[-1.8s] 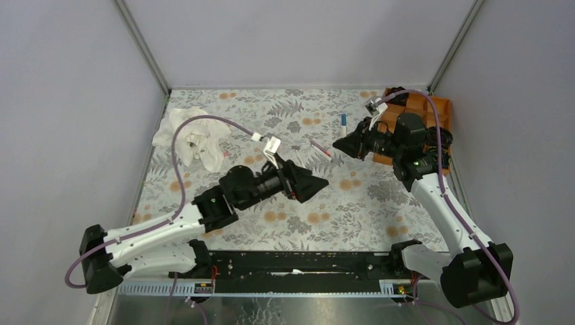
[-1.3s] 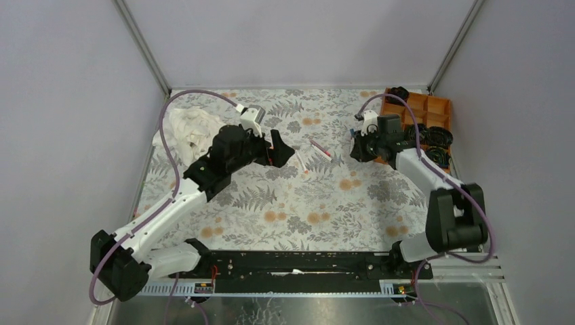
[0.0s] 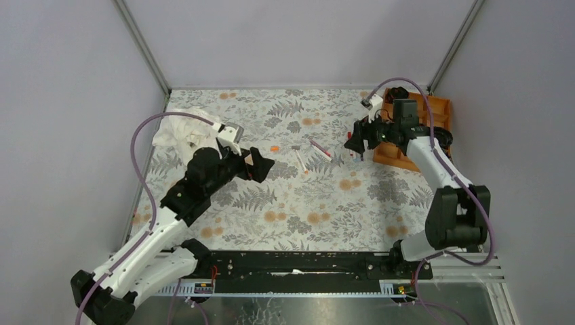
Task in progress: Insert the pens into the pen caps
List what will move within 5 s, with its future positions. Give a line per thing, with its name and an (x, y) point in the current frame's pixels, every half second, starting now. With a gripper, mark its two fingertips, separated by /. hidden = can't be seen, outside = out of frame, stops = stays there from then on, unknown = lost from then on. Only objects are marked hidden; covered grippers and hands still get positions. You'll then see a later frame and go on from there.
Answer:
robot's left gripper: (252, 152)/(274, 160) (241, 150)/(263, 152) (227, 153)/(251, 155) (223, 152)/(247, 155) (223, 152)/(247, 155) (215, 150)/(241, 151) (214, 150)/(239, 151) (215, 150)/(240, 151) (249, 162)/(263, 160) (277, 171)/(284, 165) (294, 155)/(299, 151)
robot's right gripper: (344, 146)/(355, 138) (306, 156)/(314, 144) (299, 149)/(304, 142) (302, 147)/(305, 142) (297, 160)/(304, 153) (281, 141)/(284, 130) (301, 164)/(310, 158) (303, 170)/(308, 166) (308, 168)/(308, 168) (311, 172)/(311, 172) (305, 164)/(305, 164)

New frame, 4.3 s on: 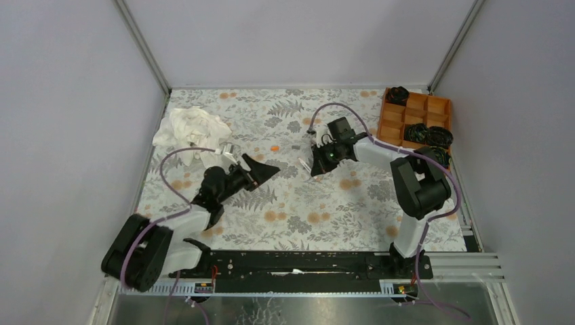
white pen with orange tip: (307, 169) (304, 164) (301, 162) (302, 161) (307, 159) (307, 159) (307, 158) (311, 157) (321, 153) (326, 151) (327, 151)
robot's left gripper: (272, 174)/(279, 167) (291, 157)/(297, 153) (300, 150)/(302, 148) (304, 145)/(305, 145) (308, 141)/(308, 141) (311, 142)/(311, 142) (305, 142)/(311, 141) (266, 140)/(282, 138) (259, 138)/(276, 143) (266, 142)/(274, 153) (270, 142)/(274, 151)
robot's right gripper: (313, 174)/(313, 174) (306, 165)/(306, 165) (303, 166)/(303, 166) (301, 167)/(303, 166) (303, 166)/(303, 165) (302, 164)/(302, 164) (302, 166)/(302, 166) (311, 161)/(311, 160) (320, 162)/(321, 161) stops

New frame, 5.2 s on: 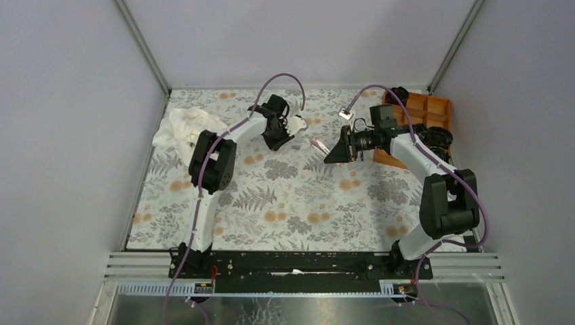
white pen with orange tip: (327, 151) (334, 147) (345, 138) (346, 136) (347, 135) (347, 135) (347, 136) (347, 136) (347, 136) (347, 136) (342, 139)
robot's left gripper: (273, 145)/(275, 149) (271, 161)/(272, 162) (282, 197)/(281, 199) (285, 181)/(286, 189) (287, 194)/(291, 194) (278, 205)/(284, 199) (276, 200)/(282, 194) (280, 201)/(284, 197) (275, 200)/(279, 196) (276, 197)/(277, 196) (271, 191)/(272, 191)
robot's right gripper: (324, 160)/(325, 160) (327, 158)/(327, 157) (340, 148)/(340, 147) (341, 147)/(341, 146) (341, 144)/(342, 143) (341, 145)/(341, 145) (341, 145)/(341, 144) (341, 145)/(341, 144) (341, 145)/(341, 144) (341, 146)/(341, 145) (337, 150)/(337, 149)

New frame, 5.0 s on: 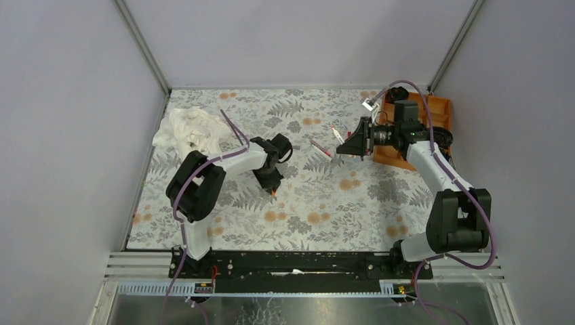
white pen with orange tip: (341, 140) (320, 182) (303, 194) (296, 201) (295, 202) (296, 201) (296, 201) (293, 200) (291, 199) (290, 196) (295, 180)
orange pen cap: (273, 193) (276, 188) (280, 189) (283, 190) (284, 190) (284, 190) (283, 190) (283, 190) (282, 190) (282, 187) (287, 170)
robot's left gripper: (271, 191)/(272, 190) (275, 187)/(276, 187) (280, 187)/(281, 186) (283, 188)/(284, 188) (284, 189)/(285, 188) (282, 189)/(283, 188) (282, 189)/(283, 188) (283, 189)/(283, 188) (283, 189)/(284, 188) (283, 187)/(284, 187) (287, 167)/(288, 166)
robot's right gripper: (336, 151)/(336, 150) (316, 191)/(316, 191) (301, 211)/(301, 211) (295, 211)/(296, 211) (293, 210)/(294, 210) (294, 210)/(296, 210) (294, 210)/(295, 210) (292, 209)/(293, 209) (288, 206)/(290, 206) (289, 205)/(290, 205) (292, 186)/(293, 185)

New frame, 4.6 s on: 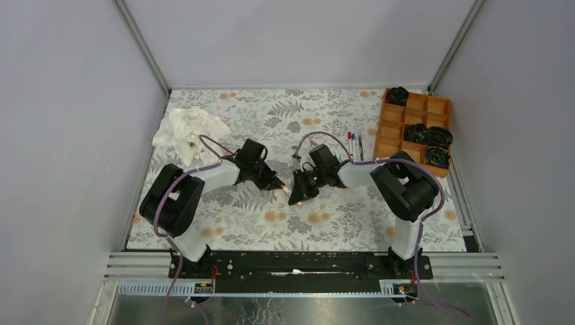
white pen with orange tip: (291, 195) (296, 174) (296, 164) (296, 163) (296, 159) (306, 152) (317, 149) (327, 146) stops
orange pen cap: (283, 186) (288, 164) (288, 154) (288, 153) (287, 144) (297, 138) (308, 135) (319, 132) stops
robot's left gripper: (284, 185)/(285, 184) (288, 162)/(289, 161) (287, 152)/(287, 151) (288, 153)/(290, 151) (289, 158)/(294, 153) (284, 146)/(296, 144) (296, 125)/(308, 143) (300, 119)/(303, 147) (316, 121)/(314, 144) (323, 124)/(320, 140) (322, 128)/(322, 130)
robot's right gripper: (290, 203)/(291, 203) (293, 181)/(295, 180) (292, 171)/(293, 170) (292, 169)/(293, 168) (291, 166)/(292, 165) (305, 156)/(306, 154) (317, 155)/(318, 153) stops

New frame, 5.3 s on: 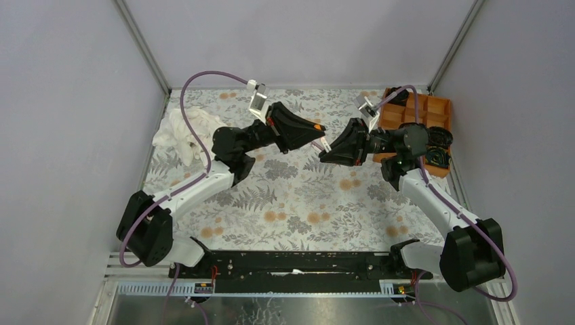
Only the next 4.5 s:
orange pen cap: (318, 129) (320, 127) (322, 125) (321, 125) (321, 122) (320, 121) (322, 123) (325, 121) (328, 120) (330, 120)
robot's left gripper: (324, 127)/(324, 129) (321, 127)/(321, 128) (327, 124)/(327, 125) (331, 130)/(328, 139) (318, 117)/(318, 133) (324, 114)/(327, 122) (328, 116)/(328, 116) (329, 117)/(329, 117) (334, 114)/(334, 114) (336, 115)/(336, 115)

